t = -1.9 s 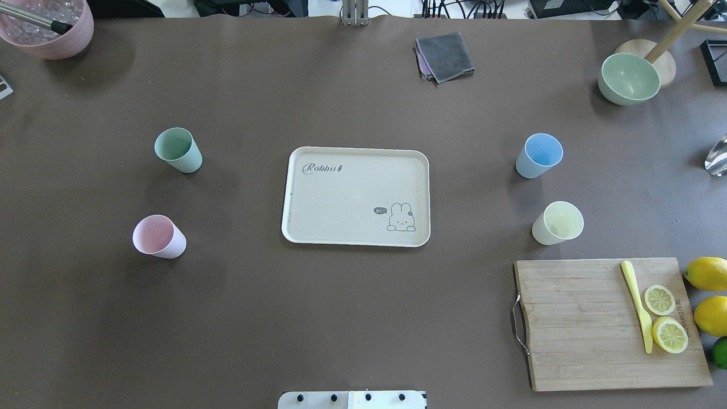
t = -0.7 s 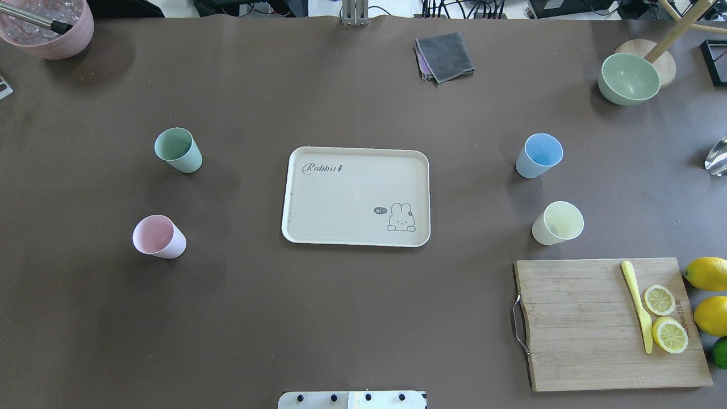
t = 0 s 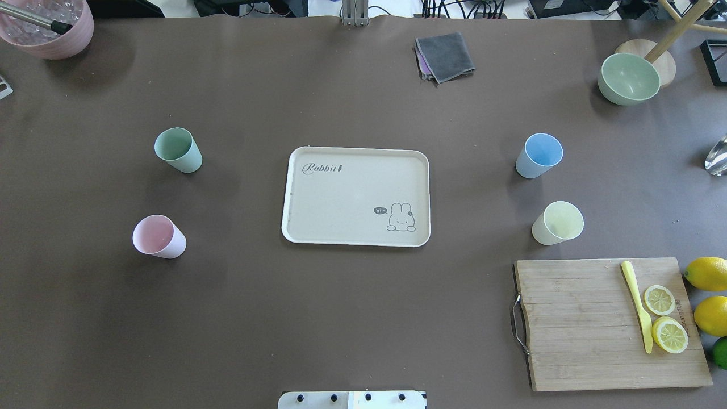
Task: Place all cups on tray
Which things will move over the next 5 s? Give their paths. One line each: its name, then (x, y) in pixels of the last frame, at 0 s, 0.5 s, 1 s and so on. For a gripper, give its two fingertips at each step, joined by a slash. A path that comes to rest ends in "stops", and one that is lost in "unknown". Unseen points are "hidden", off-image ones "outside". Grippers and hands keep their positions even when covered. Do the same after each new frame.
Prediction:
pale yellow cup: (558, 223) (558, 223) (558, 223) (558, 223) (558, 223) (558, 223) (558, 223) (557, 223) (553, 220) (547, 195) (481, 186)
robot's left gripper: outside outside outside outside outside outside outside/(39, 151) (17, 162)/(61, 162) (29, 160)/(72, 159) (35, 157)/(77, 156) (59, 169)/(102, 168)
robot's right gripper: outside outside outside (662, 163)/(704, 165) (593, 199)/(634, 198) (569, 211)/(610, 210) (565, 217)/(606, 215) (559, 228)/(598, 225) (560, 222)/(569, 221) (561, 198)/(562, 198) (499, 187)/(501, 187)

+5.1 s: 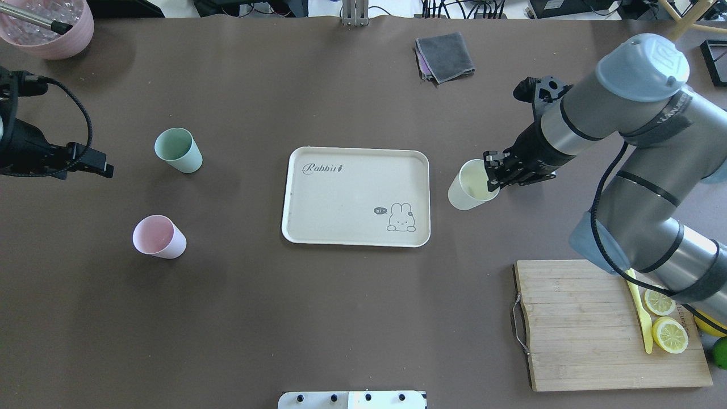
pale yellow cup: (473, 185) (451, 185) (447, 185) (435, 200) (421, 204) (414, 208) stops
pink cup: (159, 236) (159, 236) (159, 236) (159, 236) (159, 236) (164, 235) (181, 225) (219, 204) (277, 183) (310, 202) (317, 214)
robot's left gripper: (65, 172)/(109, 172) (112, 206)/(153, 207) (124, 220)/(162, 222) (130, 226)/(164, 229) (133, 227)/(163, 229) (141, 228)/(159, 229) (157, 226)/(158, 225) (201, 201)/(202, 201) (255, 183)/(257, 183) (293, 205)/(294, 205) (298, 211)/(303, 209)
robot's right gripper: (491, 188)/(493, 188) (466, 189)/(468, 189) (460, 188)/(462, 188) (450, 204)/(452, 204) (436, 208)/(437, 208) (430, 210)/(431, 210) (418, 206)/(442, 208) (416, 192)/(460, 196) (445, 174)/(489, 179) (493, 162)/(536, 163) (526, 154)/(569, 154)

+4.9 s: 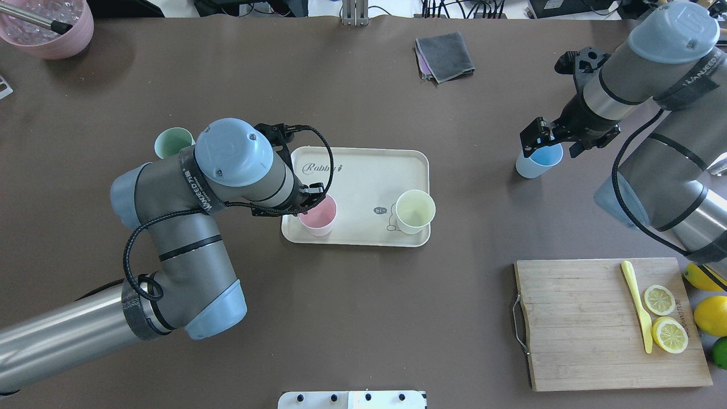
blue cup: (538, 156) (538, 156) (538, 156) (538, 156) (538, 152) (530, 135) (486, 119) (456, 127) (427, 136) (421, 146) (414, 155)
robot's left gripper: (298, 211)/(303, 210) (287, 207)/(320, 199) (279, 197)/(322, 187) (272, 189)/(316, 179) (254, 165)/(299, 155) (193, 129)/(240, 123) (132, 121)/(176, 126) (133, 126)/(173, 131) (137, 132)/(176, 136) (154, 149)/(189, 153) (175, 154)/(179, 154)
robot's right gripper: (523, 156)/(566, 155) (549, 143)/(592, 142) (549, 149)/(590, 146) (543, 161)/(578, 158) (551, 154)/(554, 153) (544, 136)/(545, 136) (503, 123)/(504, 123) (454, 132)/(456, 132) (442, 141)/(444, 141) (439, 149)/(440, 149) (430, 159)/(431, 160)

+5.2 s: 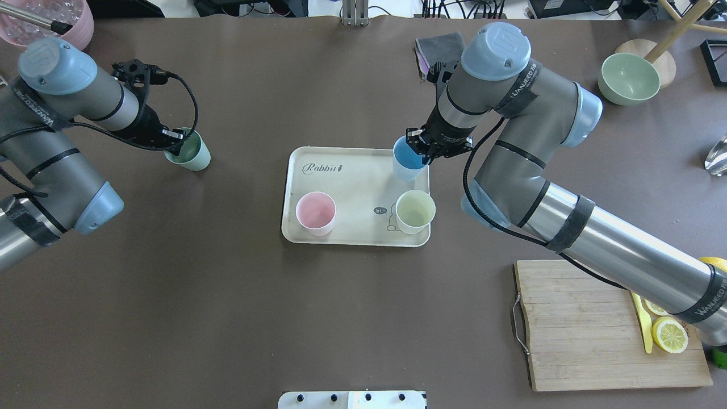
green cup: (187, 150) (191, 126) (231, 121) (282, 142) (311, 159) (318, 165) stops
robot's left gripper: (176, 151)/(177, 151) (177, 129)/(179, 129) (217, 126)/(218, 126) (267, 147)/(268, 147) (297, 165)/(298, 165) (302, 172)/(310, 171) (285, 153)/(314, 149) (212, 123)/(258, 119) (80, 76)/(130, 72) outside outside
robot's right gripper: (426, 161)/(427, 162) (421, 167)/(422, 167) (415, 162)/(427, 163) (418, 125)/(455, 132) (453, 105)/(493, 112) (490, 103)/(530, 108) (524, 96)/(564, 101) (561, 106)/(602, 110) (654, 127)/(696, 128) (714, 119)/outside outside

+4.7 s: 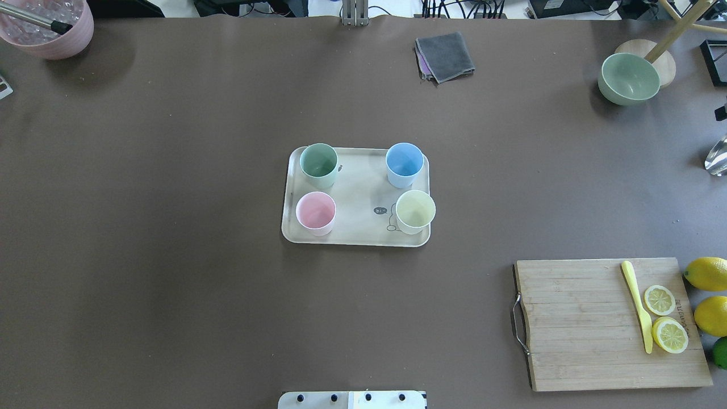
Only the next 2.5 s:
robot's right gripper: (717, 118)/outside outside outside outside stops

